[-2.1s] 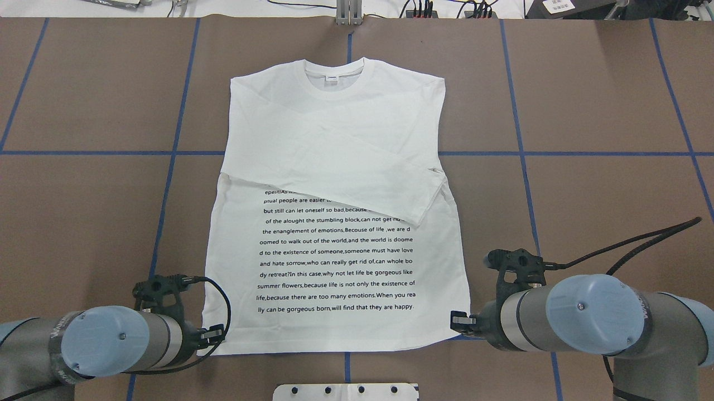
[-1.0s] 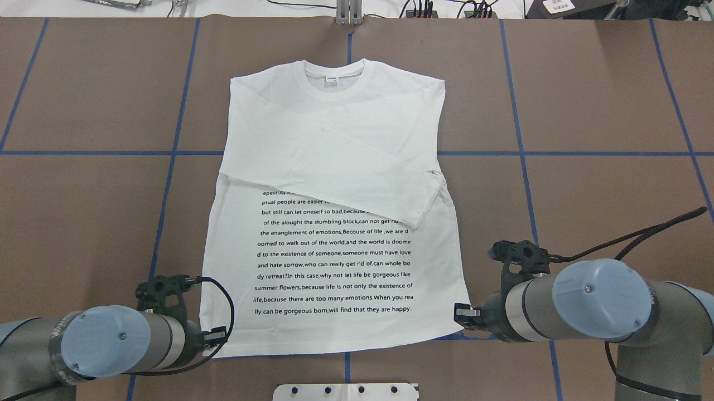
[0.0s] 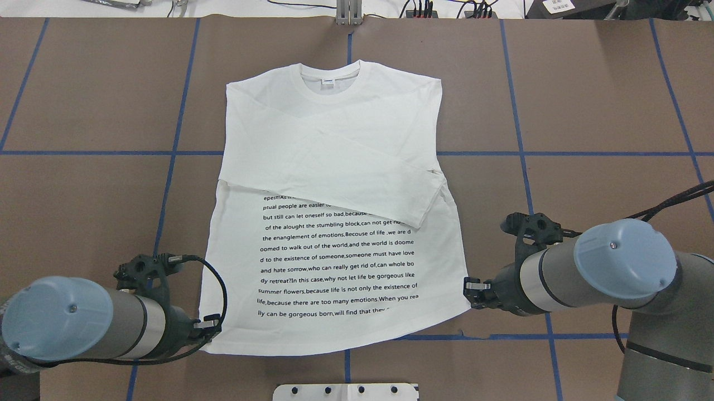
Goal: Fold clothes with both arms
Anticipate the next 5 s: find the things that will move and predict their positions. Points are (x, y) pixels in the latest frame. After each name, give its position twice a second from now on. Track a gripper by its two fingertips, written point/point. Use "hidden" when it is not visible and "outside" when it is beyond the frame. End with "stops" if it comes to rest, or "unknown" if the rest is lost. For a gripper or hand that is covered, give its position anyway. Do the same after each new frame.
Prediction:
white printed T-shirt: (335, 209) (334, 189) (333, 168) (332, 147) (332, 139) (332, 133) (329, 128) stops
robot's left gripper: (207, 336)/(209, 335) (203, 310)/(205, 309) (204, 236)/(205, 236) (190, 150)/(192, 149) (209, 105)/(210, 105) (216, 81)/(218, 80) (213, 74)/(214, 73) (225, 62)/(226, 61) stops
robot's right gripper: (473, 302)/(474, 303) (485, 275)/(486, 275) (484, 229)/(485, 229) (466, 155)/(467, 155) (454, 98)/(455, 99) (450, 80)/(451, 80) (449, 74)/(450, 74) (447, 69)/(448, 70) (437, 62)/(438, 62) (433, 58)/(434, 58) (432, 58)/(433, 58)

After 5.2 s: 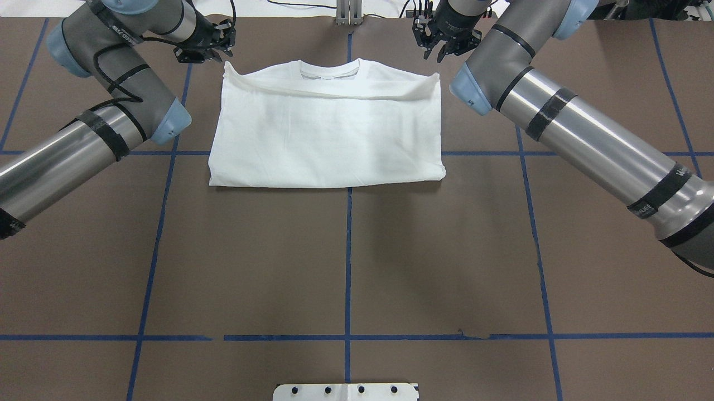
white printed T-shirt: (328, 126) (328, 126) (328, 126) (328, 126) (328, 126) (328, 126) (342, 133) (399, 165) (438, 207) (462, 258) (469, 276)
robot's left gripper: (222, 58)/(227, 55) (207, 61)/(239, 44) (205, 61)/(239, 43) (202, 61)/(236, 43) stops
robot's right gripper: (428, 57)/(436, 59) (414, 56)/(450, 64) (428, 115)/(466, 121) (421, 162)/(457, 165) (420, 170)/(448, 172) (435, 172)/(436, 172) (458, 176)/(459, 176) (515, 205)/(516, 205) (552, 283)/(553, 283) (561, 376)/(562, 376) outside

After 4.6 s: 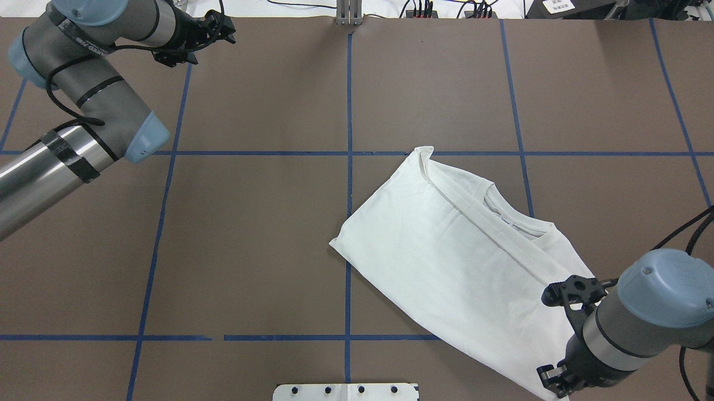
white printed T-shirt: (466, 268) (470, 278) (473, 287) (475, 292) (475, 292) (475, 292) (475, 292) (471, 289) (458, 281) (442, 271) (405, 235)
robot's left gripper: (197, 59)/(231, 41) (201, 59)/(236, 41) (229, 83)/(265, 66) (288, 166)/(325, 146) (322, 236)/(358, 215) (332, 253)/(366, 233) (336, 249)/(364, 233) (341, 247)/(363, 235) (350, 238)/(352, 237) (326, 195)/(328, 193) (286, 145)/(288, 144)
robot's right gripper: (558, 390)/(559, 390) outside (498, 394)/(539, 393) (467, 295)/(518, 301) (476, 236)/(526, 248) (478, 231)/(528, 243) (479, 230)/(529, 243) (480, 229)/(530, 242) (481, 227)/(531, 240) (481, 225)/(531, 238) (476, 221)/(526, 234)

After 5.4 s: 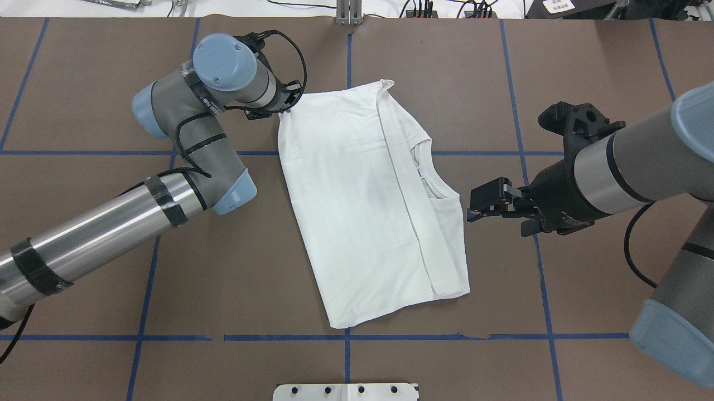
white printed T-shirt: (371, 204) (372, 194) (373, 190) stops
robot's left gripper: (285, 108)/(287, 107) (306, 91)/(308, 90) (313, 85)/(315, 84) (312, 83)/(318, 81) (291, 78)/(324, 67) (260, 94)/(296, 83) (258, 116)/(298, 104) (263, 142)/(304, 130) (254, 160)/(295, 148) (239, 169)/(281, 157) (238, 170)/(280, 158)
robot's right gripper: (469, 217)/(519, 230) (469, 216)/(518, 229) (466, 214)/(516, 227) (465, 214)/(515, 227) (459, 206)/(508, 218) (435, 211)/(483, 218) (408, 228)/(454, 229) (392, 237)/(435, 234) (402, 256)/(445, 251) (407, 266)/(449, 260) (408, 268)/(449, 262)

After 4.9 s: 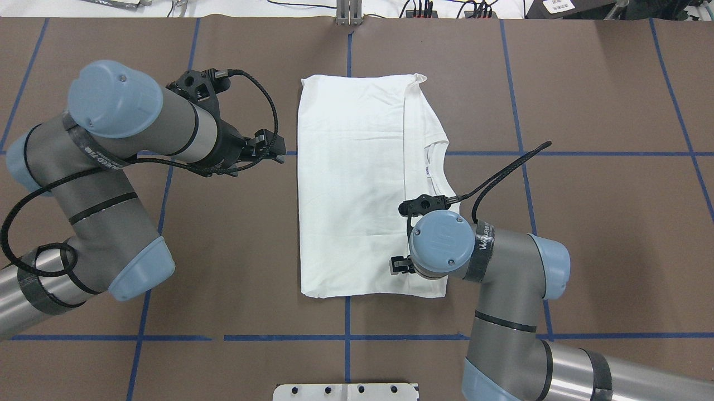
robot's left gripper: (238, 170)/(280, 158) (239, 172)/(282, 161) (243, 176)/(285, 165) (246, 180)/(288, 169) (247, 181)/(290, 170) (249, 182)/(291, 171) stops
robot's right gripper: (408, 268)/(449, 262) (409, 269)/(451, 263) (417, 268)/(458, 261) (434, 265)/(475, 258) (461, 266)/(503, 257) (465, 261)/(507, 250) (442, 275)/(483, 262) (434, 283)/(475, 269) (434, 283)/(474, 268) (439, 280)/(479, 264) (466, 270)/(506, 254)

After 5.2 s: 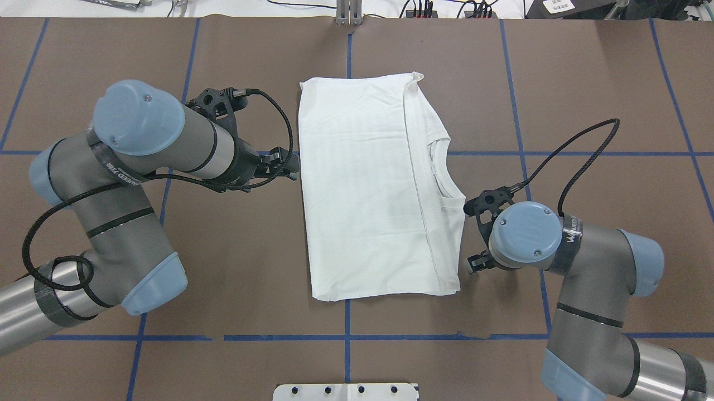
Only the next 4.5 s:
robot's right gripper: (479, 265)/(519, 249) (482, 255)/(523, 237) (439, 235)/(479, 218) (422, 227)/(460, 210) (419, 222)/(457, 206) (422, 221)/(459, 205) (425, 220)/(463, 205) (434, 217)/(472, 201) (459, 208)/(497, 192) (471, 201)/(508, 183)

